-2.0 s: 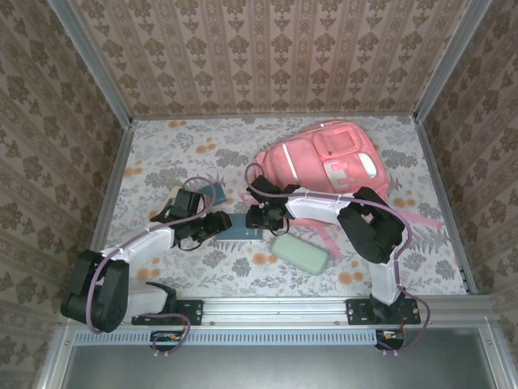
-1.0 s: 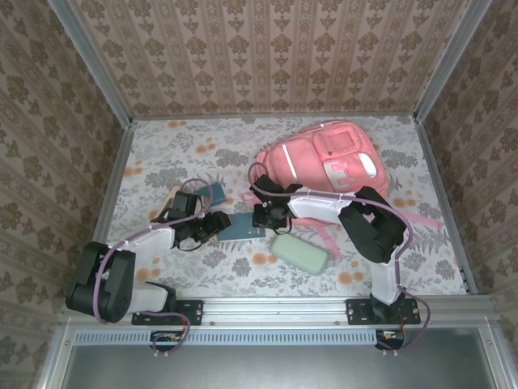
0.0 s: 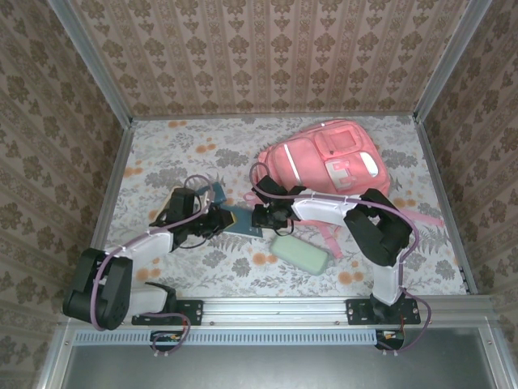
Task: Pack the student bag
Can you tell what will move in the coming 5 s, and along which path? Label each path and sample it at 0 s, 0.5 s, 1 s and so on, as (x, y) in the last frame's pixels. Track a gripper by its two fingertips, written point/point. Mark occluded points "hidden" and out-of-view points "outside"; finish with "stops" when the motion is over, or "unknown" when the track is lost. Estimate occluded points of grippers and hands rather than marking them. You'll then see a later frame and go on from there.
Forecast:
pink backpack: (323, 171) (322, 172) (321, 172) (321, 172) (311, 173) (309, 172) (312, 170) (313, 172) (319, 177) stops
blue notebook: (241, 221) (232, 211) (227, 206) (225, 204) (237, 183) hidden hidden hidden hidden hidden hidden
pale green pencil case: (299, 253) (299, 253) (299, 253) (299, 253) (299, 253) (299, 253) (299, 253) (299, 253) (299, 253) (299, 253) (288, 246)
robot's left gripper: (234, 222)/(236, 220) (224, 211)/(226, 209) (220, 208)/(221, 206) (219, 208)/(221, 206) (224, 187)/(226, 185) (282, 167)/(284, 165) (307, 171)/(318, 164) (276, 178)/(294, 169) (237, 190)/(256, 183) (265, 226)/(286, 234) (260, 232)/(281, 241)
robot's right gripper: (256, 224)/(264, 224) (256, 193)/(270, 190) (275, 186)/(288, 180) (286, 180)/(287, 180) (298, 146)/(299, 146) (301, 146)/(302, 146) (309, 142)/(310, 142) (309, 147)/(310, 147) (313, 160)/(314, 160) stops

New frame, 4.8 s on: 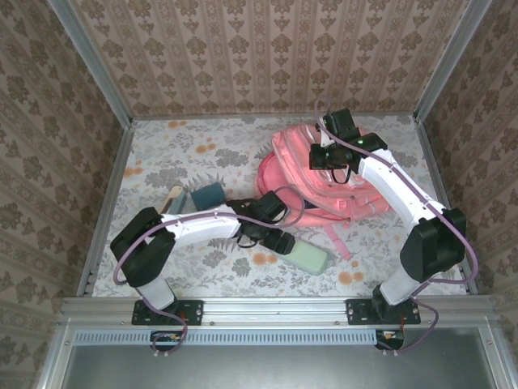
pale green pencil case: (299, 253) (271, 235) (254, 224) (255, 224) (256, 223) (254, 218) (257, 199) (272, 183) (281, 185) (288, 187) (287, 188)
robot's left gripper: (266, 237)/(287, 247) (230, 217)/(253, 222) (227, 220)/(252, 218) (244, 232)/(270, 219) (247, 242)/(271, 226) (242, 245)/(261, 233) (243, 222)/(263, 213) (276, 197)/(296, 189) (276, 197)/(301, 187) (248, 189)/(269, 179) (205, 192)/(225, 185)
robot's right gripper: (314, 160)/(315, 160) (314, 161)/(315, 161) (313, 162)/(314, 162) (316, 167)/(318, 167) (317, 167)/(319, 168) (316, 167)/(318, 168) (319, 167)/(322, 167) (320, 167)/(322, 168) (320, 168)/(322, 168) (316, 169)/(318, 169) (309, 173)/(311, 174)

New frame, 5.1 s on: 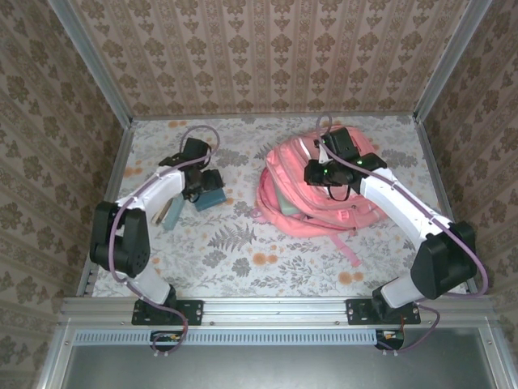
small teal wallet: (210, 198) (210, 200) (220, 215) (225, 223) (227, 223) (229, 222) (230, 221) (230, 220) (230, 223) (233, 226) (236, 228)
robot's left gripper: (196, 192)/(217, 185) (199, 191)/(219, 185) (212, 214)/(233, 206) (208, 217)/(231, 210) (218, 231)/(242, 225) (219, 228)/(247, 226) (218, 222)/(246, 221) (220, 199)/(246, 197) (223, 206)/(248, 203) (221, 220)/(247, 218) (224, 223)/(249, 226)

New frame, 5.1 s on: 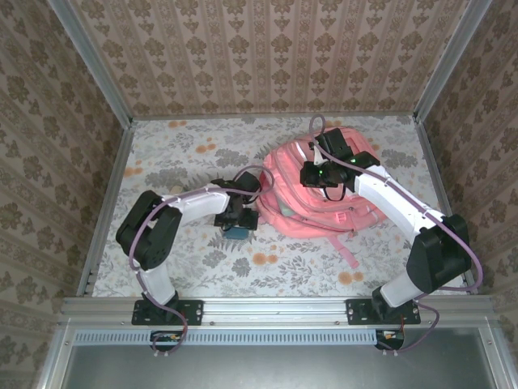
pale green pencil case: (285, 190) (284, 189) (281, 186) (278, 183) (273, 182) (266, 185) stops
beige and light blue stationery pack: (170, 208) (170, 208) (170, 208) (170, 208) (170, 208) (170, 208) (170, 208) (171, 208) (174, 206) (178, 205) (193, 198)
robot's left gripper: (226, 223)/(249, 226) (227, 216)/(246, 217) (274, 178)/(290, 173) (287, 181)/(311, 172) (243, 180)/(270, 173) (177, 198)/(204, 192) (155, 206)/(175, 201) (157, 211)/(170, 207) (165, 211)/(174, 208) (169, 212)/(174, 211) (179, 207)/(182, 206)
robot's right gripper: (302, 179)/(305, 179) (306, 170)/(308, 170) (313, 159)/(314, 159) (313, 156)/(314, 156) (306, 159)/(306, 159) (301, 164)/(302, 164) stops

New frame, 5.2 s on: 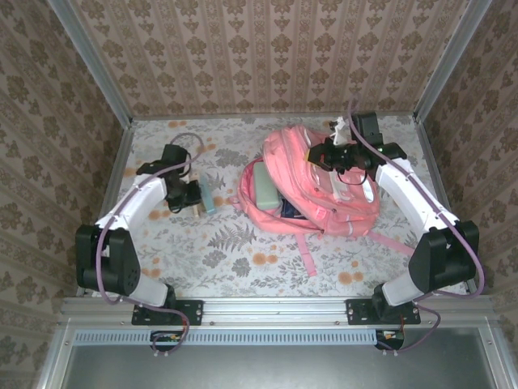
pink backpack: (311, 183) (312, 182) (314, 183) (322, 188) (330, 192) (329, 191) (328, 190) (328, 191) (324, 191) (292, 187) (276, 185)
pale green pencil case: (265, 184) (268, 182) (270, 183) (279, 191) (287, 200) hidden hidden hidden hidden (270, 226) hidden
beige and light blue stationery pack: (201, 194) (261, 175) (262, 171) (263, 173) hidden hidden hidden hidden hidden hidden hidden
robot's left gripper: (194, 202)/(196, 202) (252, 182)/(254, 182) (249, 177)/(250, 176) (261, 204)/(261, 204) (267, 213)/(268, 213) (243, 203)/(253, 202) (239, 183)/(261, 177) (269, 164)/(288, 162) (273, 176)/(273, 176) (246, 193)/(246, 193) (265, 227)/(268, 227)
robot's right gripper: (307, 158)/(307, 158) (311, 154)/(311, 155) (311, 159)/(311, 160) (314, 167)/(316, 168) (326, 180)/(334, 183) (327, 209)/(335, 213) (333, 232)/(343, 238) (336, 234)/(348, 241) (333, 233)/(346, 240) (326, 211)/(339, 216) (310, 169)/(323, 172)

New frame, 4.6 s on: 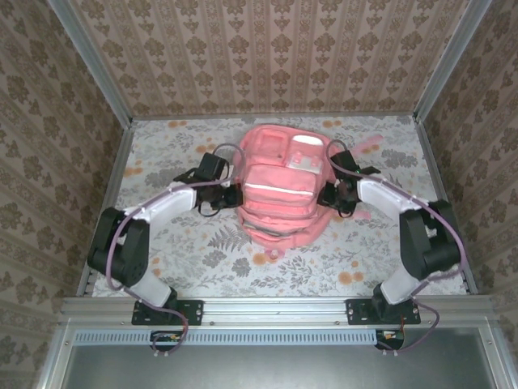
pink backpack: (285, 186) (274, 185) (263, 184) (256, 181) (255, 180) (258, 172) (260, 173) (264, 175) stops
robot's left gripper: (243, 202)/(243, 202) (270, 227)/(277, 228) (274, 214)/(287, 217) (279, 220)/(295, 233) (285, 219)/(288, 223) (280, 193)/(280, 194) (277, 182)/(277, 182) (256, 184)/(274, 192) (213, 225)/(229, 218) (224, 220)/(235, 210) (228, 211)/(228, 211)
robot's right gripper: (322, 203)/(334, 208) (311, 166)/(324, 170) (325, 204)/(336, 209) (315, 214)/(324, 220) (317, 216)/(318, 217) (318, 194)/(319, 195) (323, 198)/(323, 199) (327, 192)/(331, 195) (315, 195)/(325, 197) (271, 229)/(279, 223) (252, 240)/(258, 233)

